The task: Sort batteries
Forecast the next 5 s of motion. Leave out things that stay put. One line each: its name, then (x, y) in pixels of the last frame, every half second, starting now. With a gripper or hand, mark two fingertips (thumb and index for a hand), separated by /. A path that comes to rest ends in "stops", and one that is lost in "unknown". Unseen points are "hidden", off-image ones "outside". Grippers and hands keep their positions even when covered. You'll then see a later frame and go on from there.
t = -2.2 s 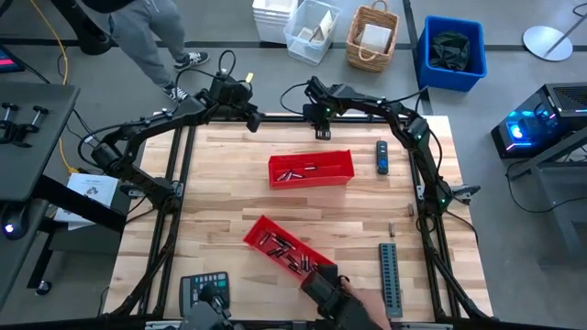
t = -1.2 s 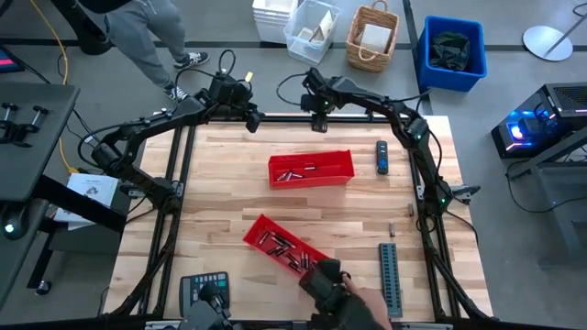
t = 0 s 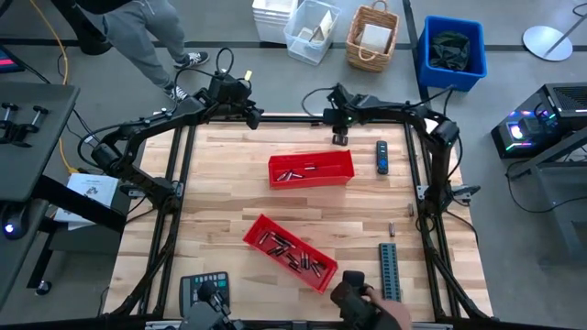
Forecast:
black battery: (315, 125) (315, 125) (312, 127) (301, 131) (284, 135) (269, 138) hidden hidden hidden hidden hidden
operator's right hand: (361, 299)/(366, 289) (350, 296)/(354, 284) (343, 296)/(347, 285) outside outside (332, 306)/(347, 292) (334, 305)/(348, 292) (333, 306)/(347, 293) (339, 310)/(352, 300) outside outside
robot's left gripper: (256, 104)/(263, 111) (255, 106)/(263, 113) (254, 107)/(262, 114) (254, 109)/(262, 116) (253, 119)/(262, 124) (265, 132)/(275, 133) (256, 144)/(266, 144) (258, 147)/(259, 147) (257, 120)/(258, 121) (292, 131)/(292, 132) (294, 154)/(294, 155)
robot's right gripper: (333, 128)/(334, 123) (323, 130)/(324, 122) (317, 136)/(317, 126) (307, 129)/(311, 121) (291, 129)/(298, 122) (308, 81)/(316, 77) (316, 77)/(325, 72) (315, 78)/(322, 73) (311, 77)/(318, 72) (328, 97)/(333, 90) (345, 118)/(350, 108)

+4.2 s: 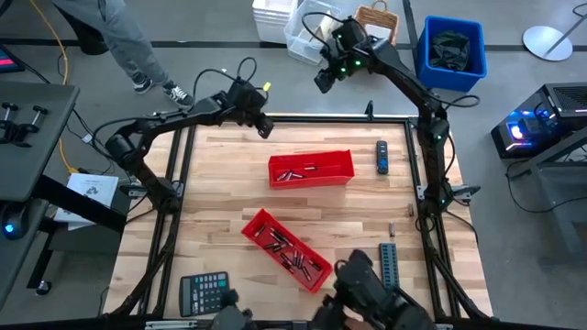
bystander's left hand: outside outside outside outside outside outside (81, 21)/(77, 27) (133, 34)/(133, 42) (144, 36)/(142, 44) (207, 20)/(203, 27) (266, 25)/(262, 32)
robot's left gripper: (269, 120)/(270, 121) (295, 139)/(296, 140) (298, 177)/(299, 178) (275, 234)/(275, 235) (272, 233)/(271, 240) (267, 215)/(266, 226) (249, 187)/(249, 187) (249, 165)/(249, 165) (250, 154)/(253, 161) stops
robot's right gripper: (314, 81)/(320, 75) (336, 110)/(342, 101) (354, 125)/(359, 113) (367, 145)/(373, 132) (354, 152)/(362, 140) (353, 153)/(362, 142) (385, 160)/(392, 153) (388, 192)/(396, 186) (385, 225)/(399, 221) (387, 230)/(401, 227) (379, 225)/(381, 225)

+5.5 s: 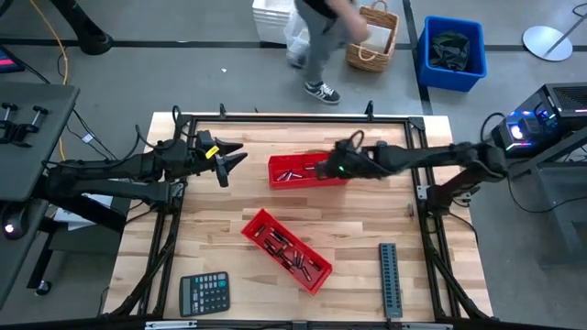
bystander's left hand: (370, 33)/(364, 41) (389, 62)/(382, 70) (461, 73)/(456, 82) (488, 162)/(483, 171) (516, 251)/(510, 260) outside outside outside outside outside outside
robot's right gripper: (326, 169)/(328, 169) (336, 166)/(348, 162) (395, 204)/(409, 203) (398, 211)/(409, 207) (403, 220)/(411, 211) (402, 218)/(410, 210) (411, 207)/(415, 200) (416, 209)/(420, 202) (413, 213)/(416, 206) (392, 210)/(394, 202) (404, 213)/(408, 206)

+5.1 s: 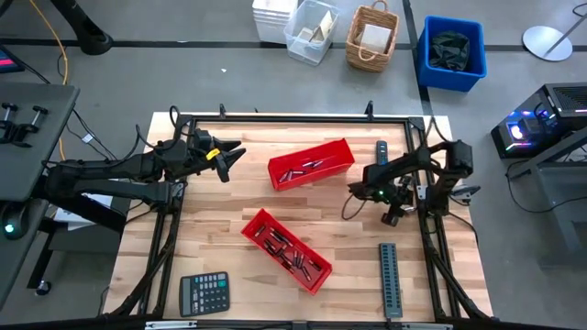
silver battery: (409, 210) hidden hidden hidden hidden (300, 171) stops
robot's left gripper: (241, 142)/(246, 149) (241, 142)/(245, 148) (241, 142)/(245, 148) (241, 142)/(245, 148) (243, 147)/(246, 154) (228, 150)/(228, 157) (223, 157)/(223, 163) (222, 167)/(222, 167) (219, 160)/(219, 160) stops
robot's right gripper: (407, 215)/(411, 207) (414, 220)/(418, 213) (407, 218)/(408, 217) (356, 212)/(357, 211) (304, 165)/(306, 163) (305, 161)/(312, 153) (335, 145)/(343, 136) (367, 179)/(367, 178) (353, 184)/(353, 184) (361, 181)/(361, 181) (363, 186)/(363, 186)

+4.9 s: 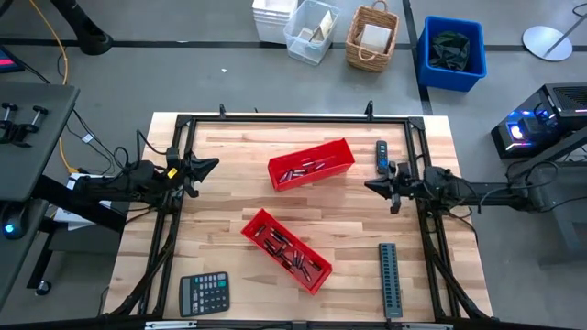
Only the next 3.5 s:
robot's left gripper: (219, 160)/(219, 160) (220, 162)/(220, 162) (225, 180)/(225, 180) stops

